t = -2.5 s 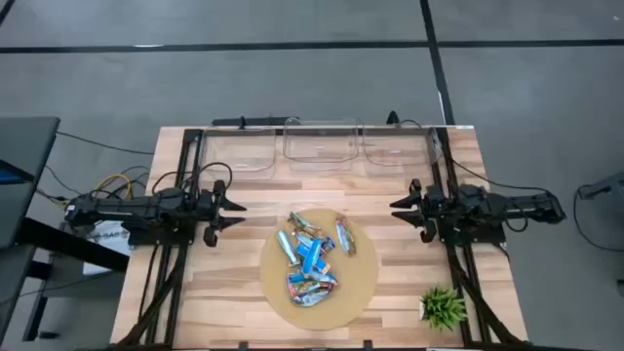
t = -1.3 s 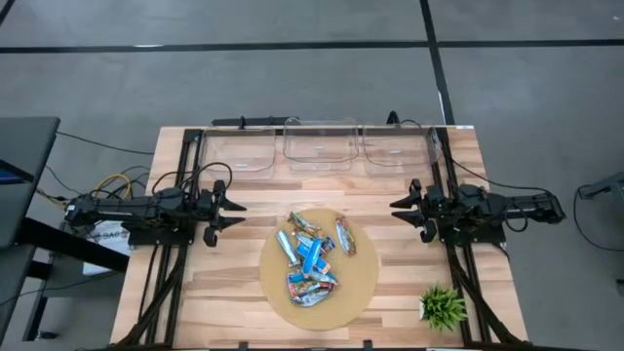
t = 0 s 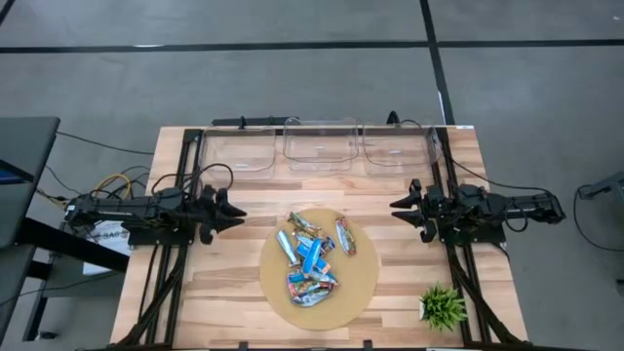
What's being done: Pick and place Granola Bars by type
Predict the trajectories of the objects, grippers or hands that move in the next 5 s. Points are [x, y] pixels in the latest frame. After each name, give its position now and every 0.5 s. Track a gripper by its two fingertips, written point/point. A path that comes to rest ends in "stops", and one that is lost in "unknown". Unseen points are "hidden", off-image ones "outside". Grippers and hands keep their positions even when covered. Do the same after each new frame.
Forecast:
robot's left gripper: [247, 216]/[245, 222] [246, 195]/[245, 196] [236, 173]/[233, 174] [265, 173]/[267, 177] [263, 171]/[267, 175] [253, 180]/[258, 184] stops
robot's right gripper: [391, 214]/[390, 206] [391, 214]/[390, 206] [400, 191]/[397, 187] [418, 170]/[413, 166] [357, 197]/[357, 191] [350, 220]/[353, 218] [340, 226]/[343, 224] [337, 227]/[340, 225] [343, 226]/[344, 226] [343, 227]/[344, 227] [336, 227]/[339, 225]

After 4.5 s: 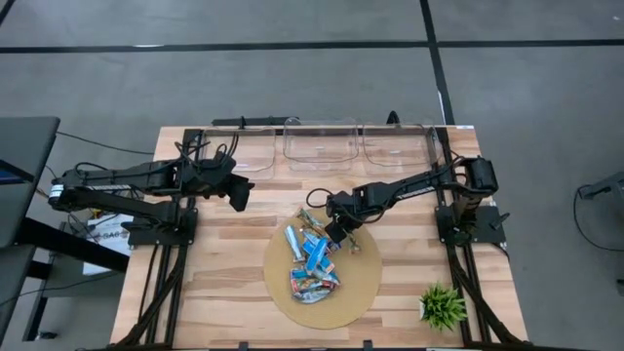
red and silver granola bar: [350, 238] [353, 237] [355, 237] [355, 237] [355, 237] [339, 231] [369, 155] [389, 145] [384, 152] hidden [378, 150]
robot's right gripper: [343, 227]/[344, 227] [336, 227]/[339, 225] [346, 229]/[351, 224] [345, 232]/[350, 225] [348, 235]/[351, 231] [329, 224]/[331, 222] [361, 142]/[363, 141] [391, 127]/[394, 126] [382, 138]/[390, 132] [358, 180]/[362, 172] [359, 235]/[360, 228]

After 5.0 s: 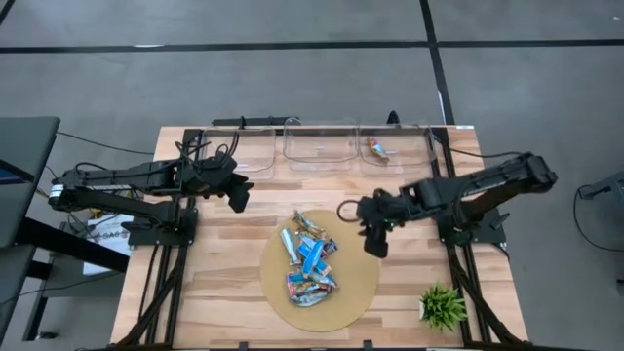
blue and red granola bar: [312, 245] [312, 245] [312, 245] [312, 245] [310, 243] [310, 243] [318, 240] [328, 237] [338, 234] stops
robot's left gripper: [249, 179]/[254, 185] [250, 183]/[255, 188] [250, 183]/[255, 188] [250, 183]/[255, 188] [254, 200]/[257, 206] [256, 209]/[257, 215] [256, 207]/[258, 213] [262, 188]/[265, 194] [262, 175]/[266, 182] stops
robot's right gripper: [359, 235]/[360, 228] [336, 255]/[337, 248] [329, 252]/[329, 245] [322, 258]/[323, 251] [320, 255]/[321, 249] [321, 254]/[322, 250] [321, 253]/[321, 253] [331, 213]/[331, 213] [346, 173]/[346, 173] [343, 187]/[344, 187] [340, 221]/[341, 212]

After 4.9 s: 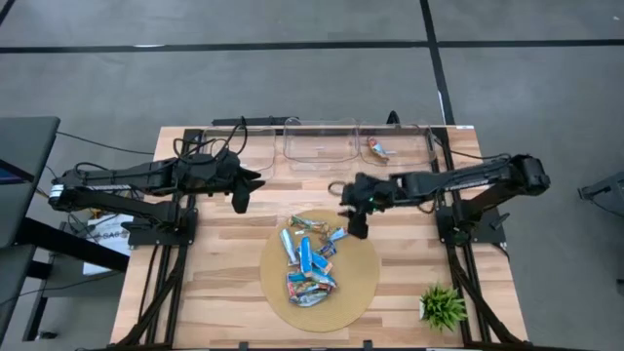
blue and red granola bar: [340, 233] [340, 233] [340, 233] [340, 233] [340, 233] [339, 235] [329, 216] [318, 197] hidden [380, 156] hidden
robot's left gripper: [262, 175]/[265, 182] [261, 176]/[265, 183] [261, 177]/[265, 183] [261, 177]/[264, 183] [261, 177]/[264, 183] [260, 177]/[264, 183] [260, 177]/[264, 183] [261, 177]/[264, 183] [263, 162]/[267, 170] [263, 162]/[267, 170] [265, 168]/[268, 176]
robot's right gripper: [339, 215]/[340, 206] [349, 230]/[349, 220] [355, 231]/[354, 222] [351, 232]/[350, 224] [351, 233]/[349, 225] [352, 236]/[351, 228] [348, 232]/[348, 230] [330, 202]/[330, 201] [371, 150]/[371, 150] [381, 150]/[384, 149] [353, 163]/[358, 161]

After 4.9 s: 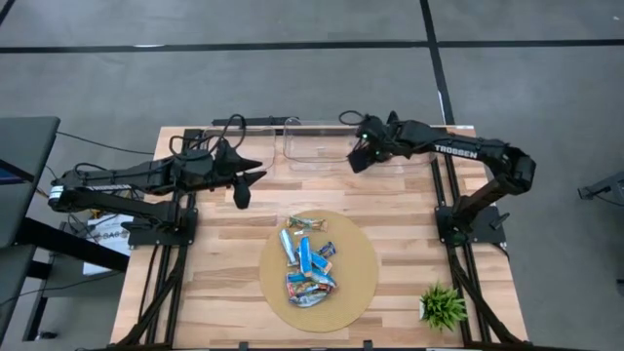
robot's left gripper: [264, 165]/[267, 172] [265, 193]/[265, 201] [261, 205]/[261, 213] [256, 217]/[256, 225] [273, 236]/[272, 244] [275, 237]/[274, 245] [277, 237]/[276, 245] [277, 236]/[276, 244] [278, 235]/[277, 243] [281, 233]/[280, 241] [290, 224]/[290, 233]
robot's right gripper: [363, 158]/[368, 155] [340, 211]/[342, 206] [349, 257]/[351, 252] [335, 285]/[336, 279] [333, 287]/[334, 281] [332, 284]/[333, 278] [331, 284]/[333, 275] [330, 290]/[333, 280] [329, 287]/[330, 282] [323, 282]/[324, 279] [322, 212]/[323, 211]

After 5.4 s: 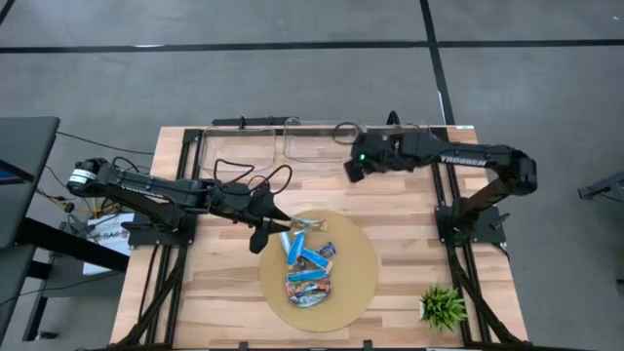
robot's left gripper: [291, 220]/[291, 228] [291, 216]/[292, 225] [291, 217]/[292, 225] [286, 245]/[285, 253] [293, 281]/[293, 290] [293, 280]/[293, 289] [292, 282]/[293, 293] [297, 280]/[298, 291] [306, 285]/[306, 296] stops
robot's right gripper: [364, 162]/[365, 161] [386, 147]/[388, 146] [375, 152]/[384, 149] [356, 220]/[358, 211] [371, 268]/[371, 258] [370, 273]/[369, 263] [366, 273]/[366, 263] stops

